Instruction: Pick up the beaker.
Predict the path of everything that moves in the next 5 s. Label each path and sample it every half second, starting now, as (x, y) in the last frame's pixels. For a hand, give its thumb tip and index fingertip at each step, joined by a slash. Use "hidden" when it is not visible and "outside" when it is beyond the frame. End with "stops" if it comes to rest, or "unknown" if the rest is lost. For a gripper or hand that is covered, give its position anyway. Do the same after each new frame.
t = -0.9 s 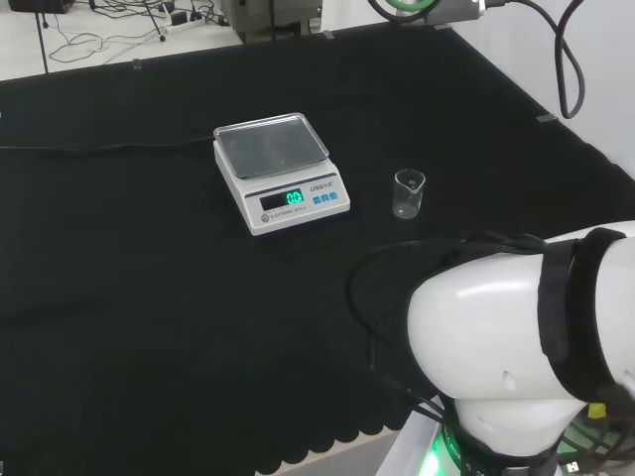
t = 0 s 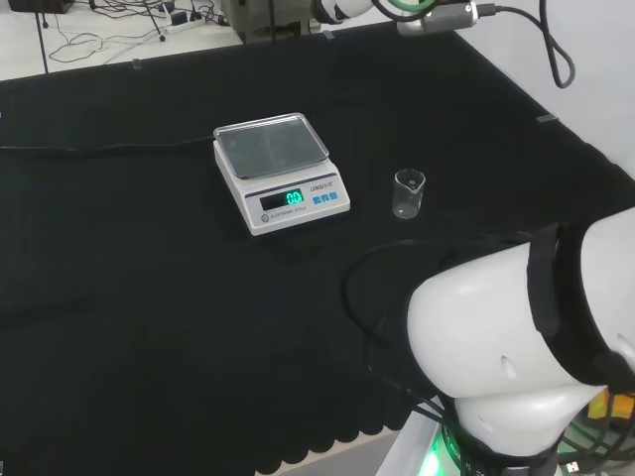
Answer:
white and black robot hand: (314, 12)/(329, 0) (316, 32)/(333, 3) (323, 56)/(341, 16) (337, 83)/(355, 44) (347, 109)/(367, 71) (358, 134)/(379, 99) (368, 150)/(388, 115) (379, 157)/(397, 123) (379, 164)/(395, 124) (382, 174)/(398, 137) (386, 183)/(401, 150)

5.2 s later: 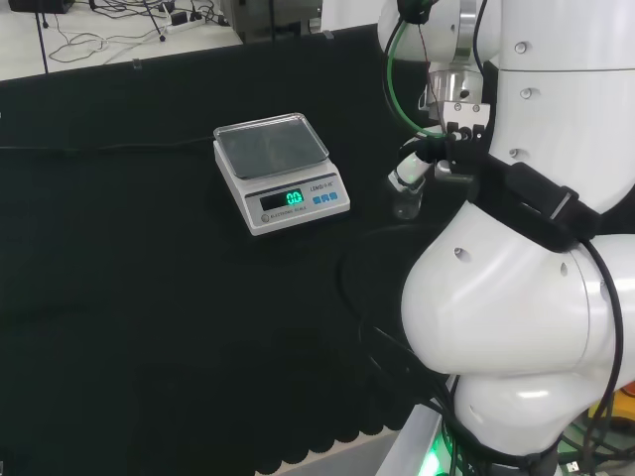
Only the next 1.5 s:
small clear glass beaker: (408, 193) (406, 187) (405, 180) (404, 176)
white and black robot hand: (387, 187)/(402, 155) (395, 187)/(400, 155) (403, 187)/(398, 156) (408, 187)/(397, 157)

